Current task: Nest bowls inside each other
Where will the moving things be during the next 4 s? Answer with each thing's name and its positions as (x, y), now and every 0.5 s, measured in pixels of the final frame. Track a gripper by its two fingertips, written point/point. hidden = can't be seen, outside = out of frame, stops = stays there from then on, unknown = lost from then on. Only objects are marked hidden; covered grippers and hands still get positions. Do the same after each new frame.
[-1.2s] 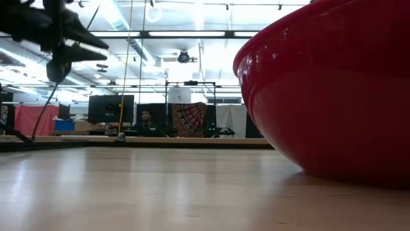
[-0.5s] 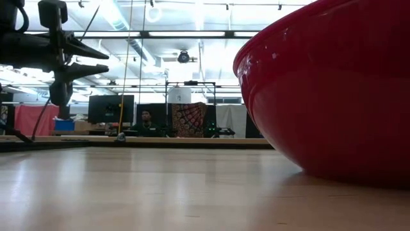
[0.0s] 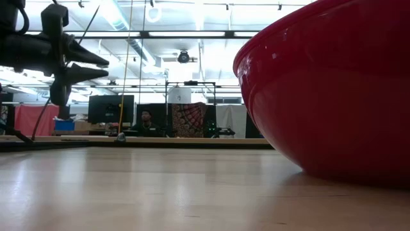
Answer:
robot's left gripper: (107, 72)/(108, 63) (106, 75)/(106, 74) stops
robot's right gripper: (324, 41)/(323, 58) (321, 65)/(322, 79) (322, 68)/(321, 74) stops

